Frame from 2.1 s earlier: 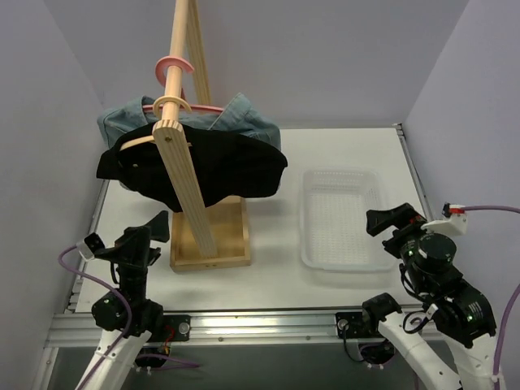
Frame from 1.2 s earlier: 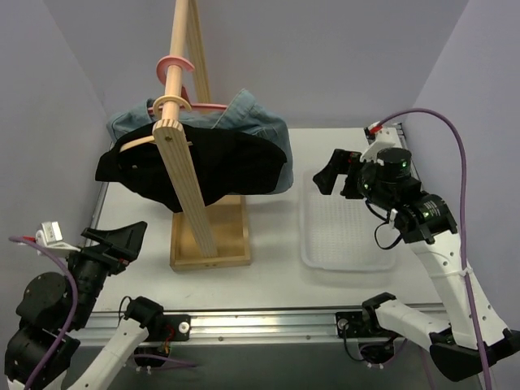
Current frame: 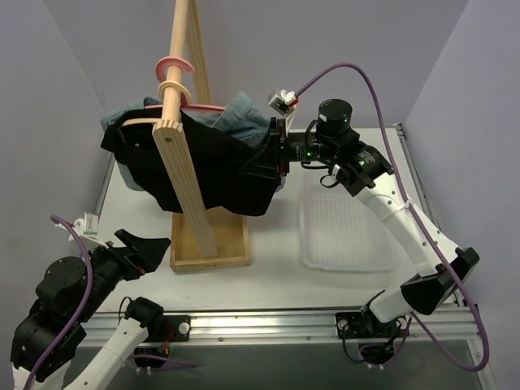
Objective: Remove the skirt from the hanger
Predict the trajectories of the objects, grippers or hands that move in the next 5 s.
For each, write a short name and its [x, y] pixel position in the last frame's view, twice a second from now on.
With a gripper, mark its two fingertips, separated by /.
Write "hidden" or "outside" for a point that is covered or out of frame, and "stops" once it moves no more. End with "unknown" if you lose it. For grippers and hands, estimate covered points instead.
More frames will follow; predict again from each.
black skirt: [195, 165] [177, 158] [168, 156] [180, 153] [192, 171] [204, 189] [221, 203] [241, 212] [237, 212] [216, 210] [215, 204]
beige hanger: [185, 141] [167, 139] [158, 137] [164, 133] [174, 152] [184, 171] [200, 185] [222, 195] [217, 195] [200, 194] [199, 189]
wooden clothes rack: [193, 150] [180, 152] [168, 154] [168, 154] [170, 152] [173, 151] [176, 149] [181, 146] stops
blue denim garment: [195, 147] [192, 153] [181, 159] [192, 157] [177, 148] [161, 139] [166, 139] [186, 146] [178, 146] [183, 149] [177, 146]
pink hanger: [186, 106] [173, 110] [162, 113] [164, 112] [162, 109] [159, 106] [165, 104] [177, 103] stops
robot's left gripper: [146, 245]/[169, 239] [158, 241]/[178, 243] [170, 241]/[190, 248] [179, 241]/[197, 250] [187, 240]/[204, 250] [200, 226]/[213, 238] [219, 221]/[227, 235] [190, 228]/[194, 256] [88, 217]/[106, 218] [110, 192]/[129, 189] [119, 185]/[146, 186]
robot's right gripper: [239, 169]/[239, 166] [220, 165]/[221, 161] [210, 161]/[211, 158] [209, 150]/[210, 146] [189, 147]/[191, 144] [204, 183]/[206, 180] [235, 198]/[237, 195] [254, 203]/[257, 201] [259, 210]/[261, 207] [229, 197]/[230, 194] [226, 191]/[227, 188]

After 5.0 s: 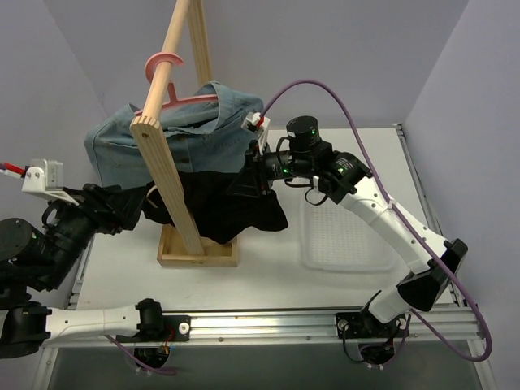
black skirt: [215, 204] [224, 202] [235, 197] [267, 209] [299, 221] [315, 234] [320, 239] [321, 246] [318, 256] [318, 249] [321, 213]
beige hanger: [199, 188] [209, 182] [218, 180] [253, 190] [287, 199] [305, 207] [310, 210] [311, 216] [309, 226] [313, 221] [314, 192]
blue denim garment: [176, 145] [184, 148] [179, 144] [178, 145] [177, 146] [181, 144] [183, 143] [187, 144] stops
robot's left gripper: [121, 184]/[148, 186] [153, 165]/[187, 172] [147, 164]/[170, 170] [246, 185]/[266, 207] [269, 163]/[303, 190] [263, 139]/[296, 159] [273, 157]/[298, 183] [267, 185]/[280, 221] [274, 186]/[284, 224] [281, 216]/[282, 219] [279, 187]/[280, 189]
robot's right gripper: [227, 190]/[228, 188] [241, 188]/[242, 186] [252, 185]/[253, 183] [284, 178]/[287, 176] [328, 213]/[331, 211] [338, 231]/[340, 229] [346, 239]/[348, 237] [352, 247]/[354, 245] [353, 259]/[354, 256] [367, 242]/[379, 228] [365, 173]/[397, 178]

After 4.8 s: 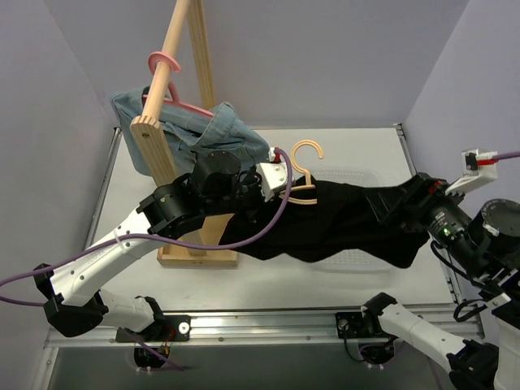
black skirt: [323, 222] [317, 197] [312, 192] [314, 198] [322, 210] [323, 216] [326, 221] [332, 231] [335, 236] [340, 240] [358, 267]
beige hanger: [318, 199] [308, 178] [304, 167] [310, 173] [318, 183] [320, 190] [321, 197] [324, 207] [325, 210] [330, 215] [350, 238]
robot's left gripper: [281, 197]/[282, 199] [276, 177]/[277, 179] [266, 171]/[267, 173] [273, 170]/[275, 173] [286, 183]/[288, 186] [290, 189]/[291, 192] [289, 194]/[290, 196] [287, 203]/[287, 206] [292, 207]/[293, 210] [293, 194]/[299, 224] [278, 175]/[297, 206]
robot's right gripper: [363, 190]/[393, 192] [369, 155]/[408, 162] [377, 157]/[418, 165] [340, 154]/[370, 152] [304, 151]/[318, 149] [302, 154]/[315, 152] [305, 157]/[314, 155] [314, 148]/[325, 146] [294, 157]/[302, 154] [299, 160]/[299, 160] [326, 176]/[326, 176]

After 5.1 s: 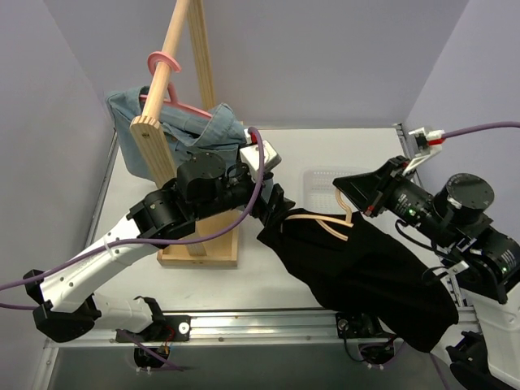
black skirt: [362, 274] [370, 277] [370, 278] [369, 278] [363, 279] [358, 282] [354, 284] [356, 280] [328, 271] [305, 271] [320, 247]
beige hanger: [355, 245] [360, 248] [362, 248] [362, 248] [359, 251] [356, 257] [354, 261] [362, 235] [361, 200] [368, 157] [396, 174]
robot's left gripper: [274, 175]/[296, 203] [279, 185]/[301, 211] [276, 193]/[297, 219] [282, 202]/[303, 228] [285, 210]/[295, 222] [289, 208]/[295, 215] [288, 201]/[288, 201] [284, 215]/[284, 215] [301, 217]/[301, 217] [338, 211]/[338, 211] [369, 151]/[369, 151]
robot's right gripper: [334, 180]/[334, 180] [340, 186]/[340, 186] [345, 185]/[345, 185] [345, 185]/[345, 185] [352, 191]/[352, 191] [349, 201]/[349, 201] [362, 211]/[362, 211] [413, 211]/[413, 211] [410, 187]/[410, 187] [422, 130]/[422, 130] [459, 163]/[459, 163]

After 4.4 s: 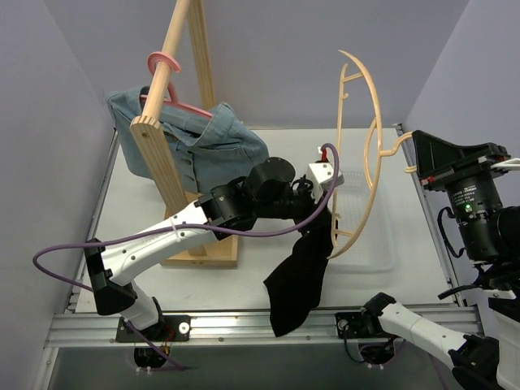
black skirt: [303, 275] [318, 250] [333, 226] [341, 218] [349, 218] stops
beige hanger: [364, 154] [392, 171] [420, 189] [425, 208] [382, 244] [359, 283] [347, 291] [329, 288] [308, 273] [296, 262] [300, 247]
robot's left gripper: [337, 220]/[337, 220] [364, 157]/[364, 157] [380, 151]/[380, 151] [348, 172]/[361, 194] [331, 174]/[348, 208] [315, 219]/[313, 263] [308, 245]/[302, 285] [297, 262]/[297, 266] [265, 258]/[265, 262] [258, 250]/[258, 254] [249, 220]/[258, 258]
robot's right gripper: [415, 131]/[415, 131] [457, 157]/[457, 157] [482, 177]/[482, 177] [476, 178]/[476, 178] [411, 199]/[411, 199] [367, 236]/[367, 236] [334, 229]/[334, 229] [326, 234]/[338, 214] [353, 264]/[370, 239] [355, 287]/[365, 271] [366, 273]/[368, 270]

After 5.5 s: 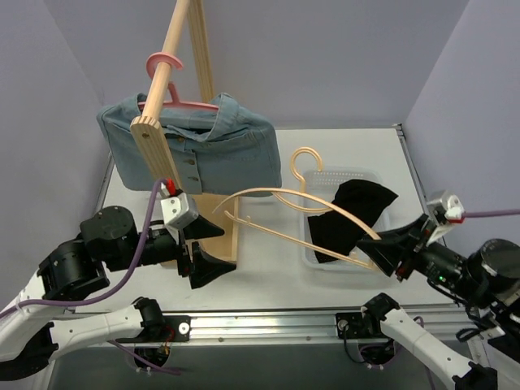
beige hanger: [299, 211] [244, 163] [201, 153] [177, 144] [165, 140] [169, 141] [169, 135] [176, 145] [176, 144] [183, 152] [179, 146]
robot's left gripper: [225, 232]/[237, 265] [228, 259]/[240, 284] [234, 267]/[245, 290] [236, 271]/[248, 292] [238, 271]/[250, 292] [243, 272]/[255, 292] [244, 271]/[255, 292] [246, 271]/[258, 291] [249, 272]/[262, 290] stops
robot's right gripper: [358, 240]/[360, 237] [300, 178]/[302, 175] [244, 169]/[247, 166] [208, 141]/[210, 137] [214, 145]/[216, 142] [215, 145]/[217, 141] [216, 137]/[218, 133] [237, 161]/[239, 157] [241, 150]/[264, 127] [237, 115]/[261, 96] [223, 131]/[237, 109]

